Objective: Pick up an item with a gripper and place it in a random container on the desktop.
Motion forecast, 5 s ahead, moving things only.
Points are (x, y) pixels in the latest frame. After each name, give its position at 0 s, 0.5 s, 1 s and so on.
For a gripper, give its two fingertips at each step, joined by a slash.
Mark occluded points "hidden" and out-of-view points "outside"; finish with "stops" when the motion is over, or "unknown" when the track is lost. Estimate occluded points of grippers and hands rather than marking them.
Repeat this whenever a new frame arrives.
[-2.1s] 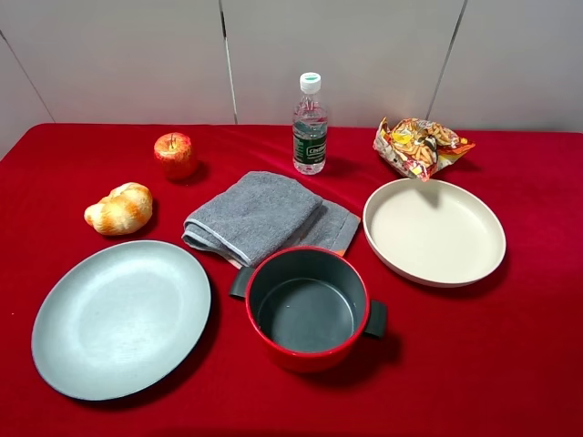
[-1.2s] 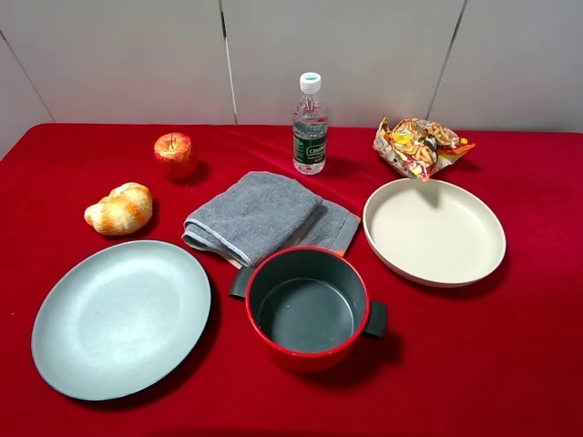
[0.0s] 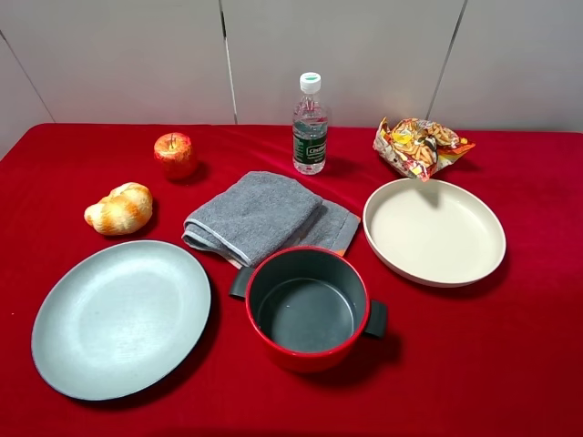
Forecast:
black robot gripper: outside outside (516, 83)/(579, 88) (462, 43)/(551, 46) (425, 51)/(502, 53) (421, 67)/(491, 70) (420, 88)/(484, 94) (413, 111)/(471, 118) (405, 135)/(458, 143) (402, 146)/(453, 155) (398, 151)/(448, 162)

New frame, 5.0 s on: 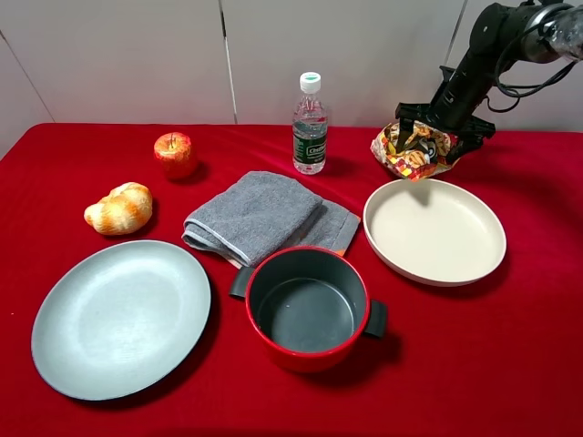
colorful snack bag: (415, 149) (413, 149) (411, 148) (411, 147) (414, 142) (424, 122) (433, 107) (435, 106) (457, 125) (469, 153) (470, 195)
black robot gripper: (398, 151)/(448, 162) (403, 152)/(439, 161) (411, 151)/(428, 155) (415, 148)/(428, 152) (420, 143)/(434, 147) (429, 122)/(445, 126) (439, 108)/(456, 111) (442, 106)/(461, 107) (464, 125)/(485, 122) (477, 153)/(499, 148) (477, 194)/(498, 189)

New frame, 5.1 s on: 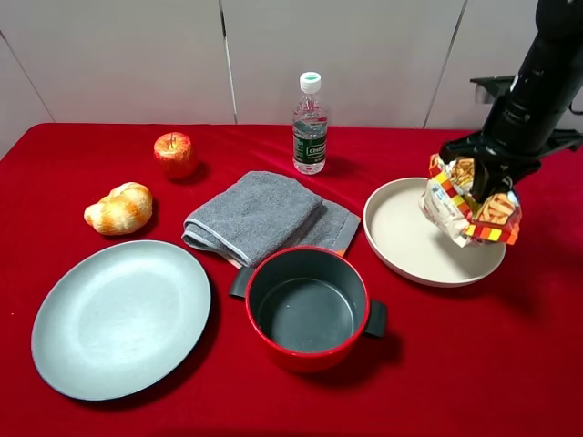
colorful snack bag: (470, 201) (455, 206) (457, 215) (462, 233) stops
black robot gripper: (477, 200)/(497, 196) (463, 205)/(483, 200) (455, 205)/(486, 200) (441, 207)/(495, 199) (438, 208)/(504, 201) (470, 162)/(546, 155) (522, 115)/(579, 110) outside outside outside outside

